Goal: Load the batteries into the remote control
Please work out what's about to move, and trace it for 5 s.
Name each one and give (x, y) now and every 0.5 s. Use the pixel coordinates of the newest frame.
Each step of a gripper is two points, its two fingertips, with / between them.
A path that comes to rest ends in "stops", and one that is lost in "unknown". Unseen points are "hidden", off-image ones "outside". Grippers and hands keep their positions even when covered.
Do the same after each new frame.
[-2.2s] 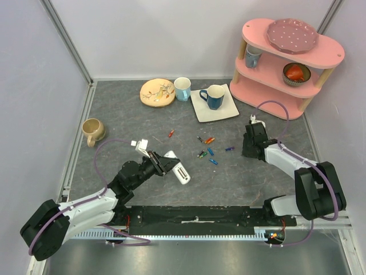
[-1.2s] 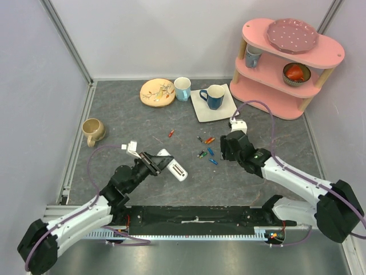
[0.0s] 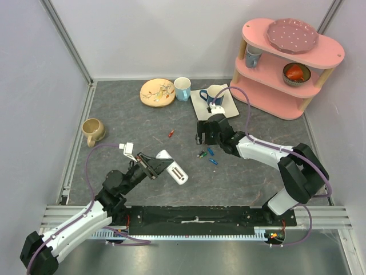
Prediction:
robot's right gripper: (197, 138)/(212, 136) (199, 145)/(213, 141) (201, 144)/(215, 140) (199, 134)/(207, 130) (200, 139)/(205, 136) (201, 139)/(204, 138) (201, 139)/(201, 139) (198, 140)/(199, 140) (205, 162)/(205, 161) (207, 168)/(207, 168) (204, 166)/(205, 165)

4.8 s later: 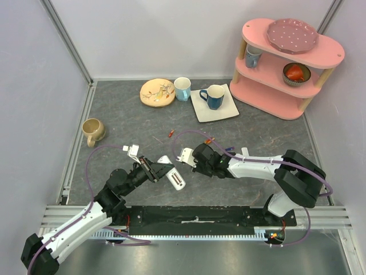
robot's right gripper: (205, 167)/(205, 167) (205, 167)/(206, 163) (206, 154)/(210, 150) (194, 157)/(210, 155) (199, 163)/(213, 165) (199, 165)/(212, 166) (199, 165)/(210, 167) (200, 164)/(210, 166) (201, 164)/(209, 165) (198, 159)/(205, 154) (200, 174)/(204, 167)

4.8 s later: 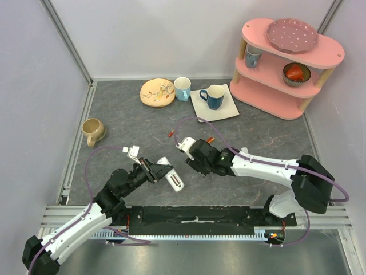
robot's right gripper: (199, 169)/(204, 162) (201, 175)/(206, 168) (203, 172)/(208, 166) (202, 173)/(209, 165) (198, 165)/(208, 156) (204, 163)/(213, 165) (203, 167)/(211, 169) (203, 168)/(208, 170) stops

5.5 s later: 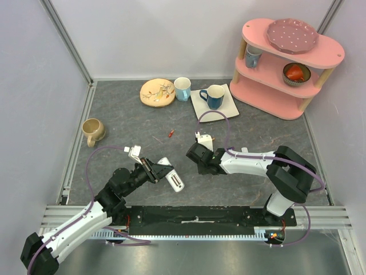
white remote control: (170, 175) (173, 175) (178, 170) (182, 168) (185, 168) (186, 172) (189, 169) (190, 168) stops
robot's left gripper: (171, 166)/(173, 166) (173, 167)/(175, 167) (178, 161)/(180, 161) (182, 160)/(184, 159) (184, 160)/(185, 160) (186, 164)/(187, 163) (190, 159)/(191, 159) (190, 160)/(191, 159) (191, 160)/(192, 159) (192, 160)/(193, 160) (192, 157)/(194, 156)
robot's right gripper: (204, 168)/(206, 168) (209, 169)/(209, 169) (208, 163)/(208, 163) (202, 173)/(202, 173) (193, 172)/(193, 172) (195, 175)/(195, 175) (197, 175)/(197, 175) (195, 173)/(195, 173) stops

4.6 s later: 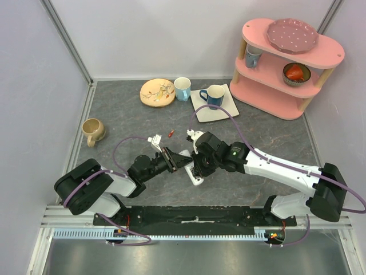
robot's left gripper: (192, 159)/(193, 159) (193, 157)/(194, 156) (193, 156)/(194, 155) (193, 156)/(194, 155) (193, 156)/(194, 155) (193, 156)/(194, 155) (194, 155)/(195, 154) (195, 156)/(196, 155) (196, 157)/(196, 156) (194, 152)/(194, 151) (194, 151)/(194, 150)
robot's right gripper: (195, 173)/(195, 173) (195, 170)/(195, 170) (196, 170)/(196, 170) (195, 170)/(196, 169) (195, 169)/(196, 169) (195, 169)/(197, 168) (195, 169)/(198, 167) (193, 165)/(198, 163) (198, 152)/(204, 149) (203, 158)/(214, 151) (202, 170)/(211, 162)

